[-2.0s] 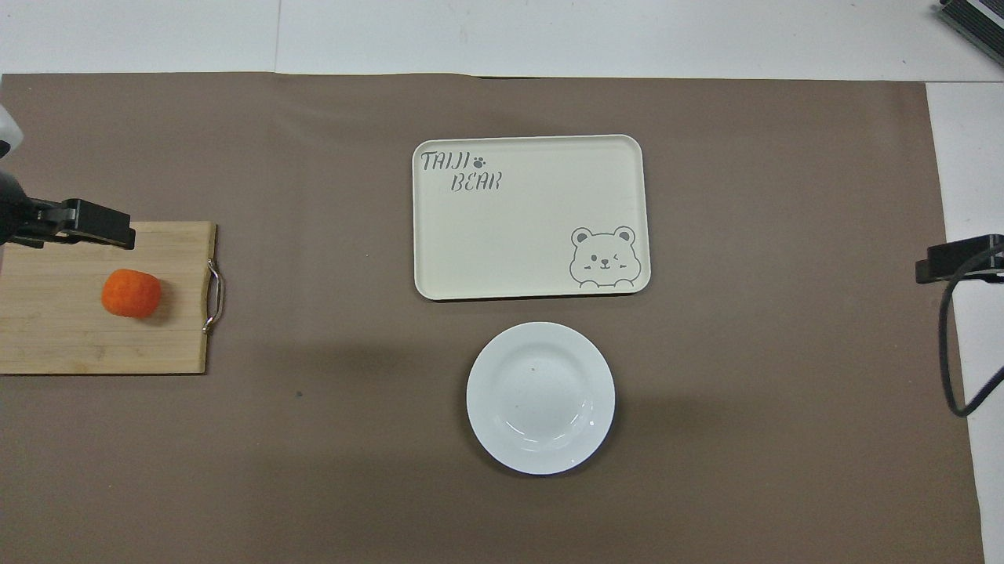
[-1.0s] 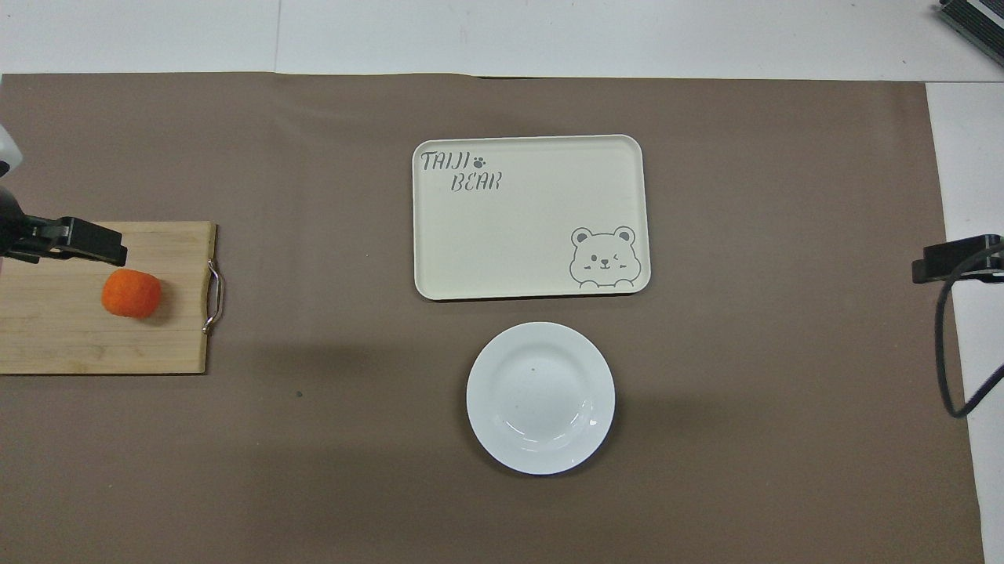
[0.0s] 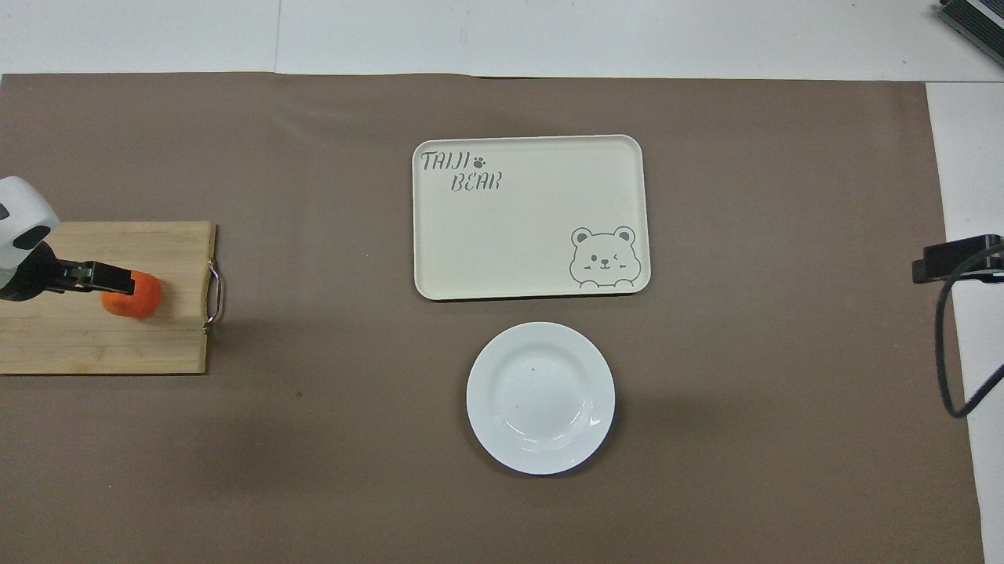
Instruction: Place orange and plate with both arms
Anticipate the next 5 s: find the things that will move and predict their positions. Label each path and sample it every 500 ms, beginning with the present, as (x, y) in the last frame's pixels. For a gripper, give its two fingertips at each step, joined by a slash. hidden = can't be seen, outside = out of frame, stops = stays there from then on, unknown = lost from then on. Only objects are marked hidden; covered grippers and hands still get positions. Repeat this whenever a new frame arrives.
orange: (132, 293) (132, 293) (133, 292) (135, 285) (121, 253) (99, 246) (140, 252) (308, 287) (465, 332) hidden hidden
robot's left gripper: (124, 285)/(58, 284) (142, 285)/(82, 285) (155, 292)/(104, 291) (158, 284)/(113, 284) (150, 247)/(99, 249) (137, 240)/(74, 243) (175, 245)/(111, 249) (344, 275)/(281, 283) (488, 317)/(435, 329) (557, 354)/(512, 367) (563, 350)/(509, 368)

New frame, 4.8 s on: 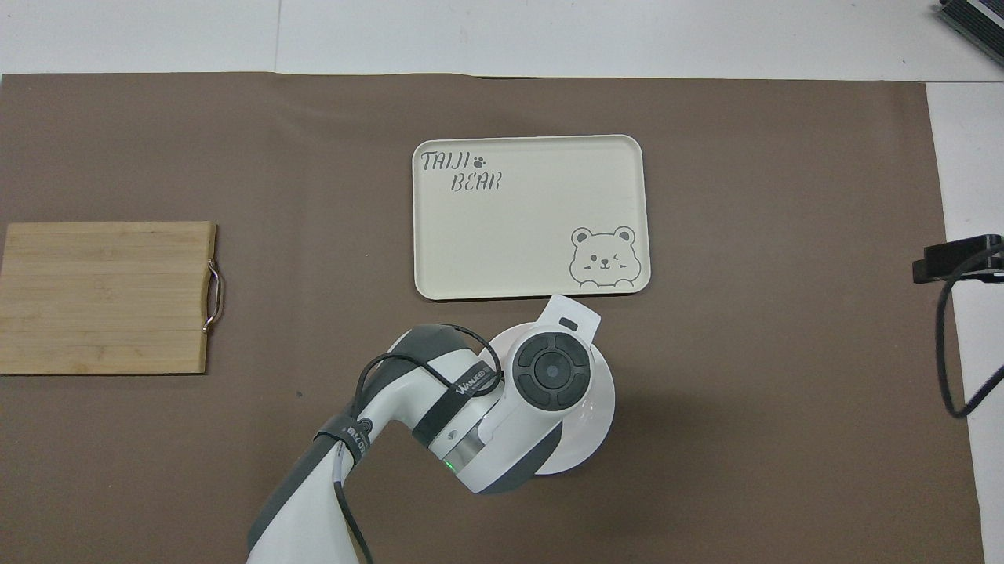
robot's left gripper: (561, 360)/(517, 374) (539, 318)/(479, 340) (414, 237)/(344, 255) (259, 207)/(183, 214) (147, 223)/(66, 224) (99, 259)/(12, 259) stops
robot's right gripper: outside/(923, 272) outside/(923, 272) outside/(923, 272) outside/(922, 272) (888, 271)/(815, 268) (703, 286)/(656, 281) (649, 293)/(609, 287) (657, 291)/(617, 283) (658, 290)/(618, 282) (650, 293)/(612, 284) (620, 321)/(590, 315)

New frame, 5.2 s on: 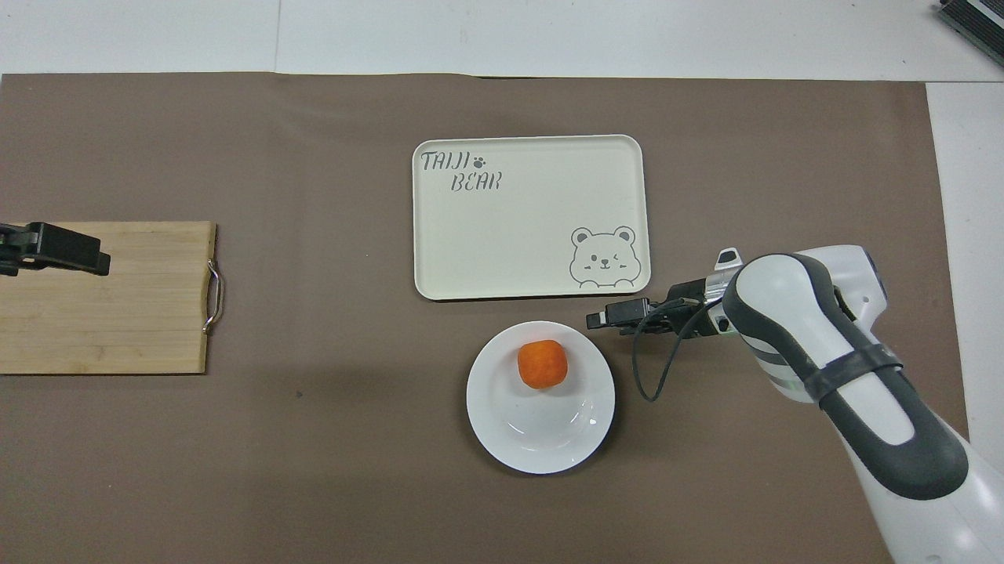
orange: (541, 363) (541, 363) (541, 363) (525, 363) (513, 337) (505, 281) (530, 198) (533, 138) (539, 128) (524, 106) (527, 144)
white plate: (541, 398) (541, 398) (541, 398) (529, 398) (518, 373) (507, 318) (508, 226) (507, 171) (503, 149) (500, 135) (506, 174)
robot's right gripper: (619, 328)/(589, 323) (610, 354)/(582, 350) (599, 371)/(572, 367) (586, 375)/(576, 372) (577, 359)/(575, 359) (565, 303)/(564, 303) (579, 203)/(579, 202) (574, 169)/(573, 168) (570, 153)/(570, 152) (562, 136)/(561, 135) (563, 165)/(562, 164)

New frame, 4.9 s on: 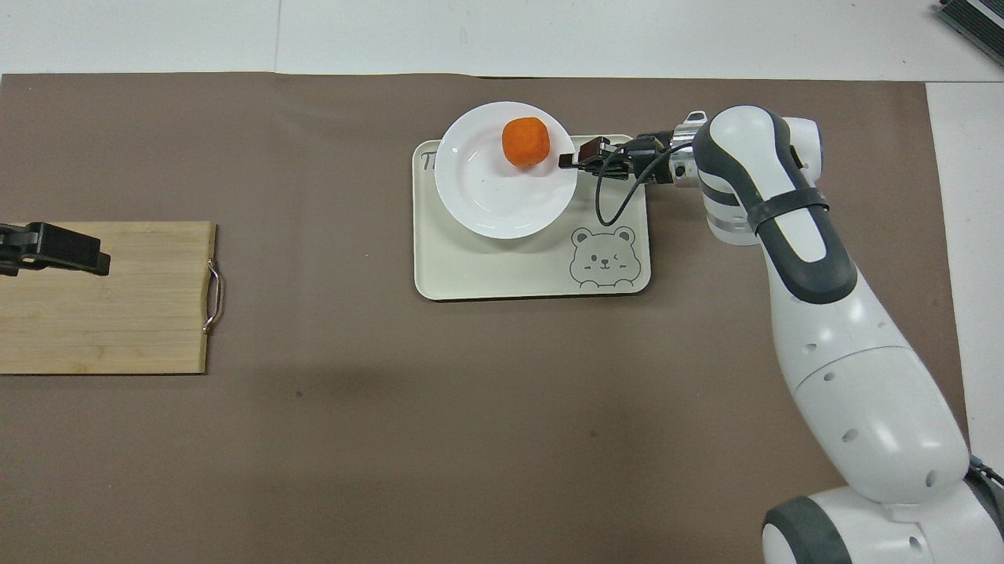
orange: (525, 141) (536, 172) (541, 205) stops
white plate: (505, 171) (515, 203) (526, 235) stops
robot's right gripper: (562, 162)/(561, 162) (571, 186)/(570, 186) (579, 217)/(577, 217) (621, 205)/(599, 199) (683, 182)/(641, 176) (772, 181)/(713, 172) (881, 214)/(813, 200) (964, 242)/(885, 226) outside/(916, 261) (981, 272)/(893, 262) (996, 271)/(905, 261)

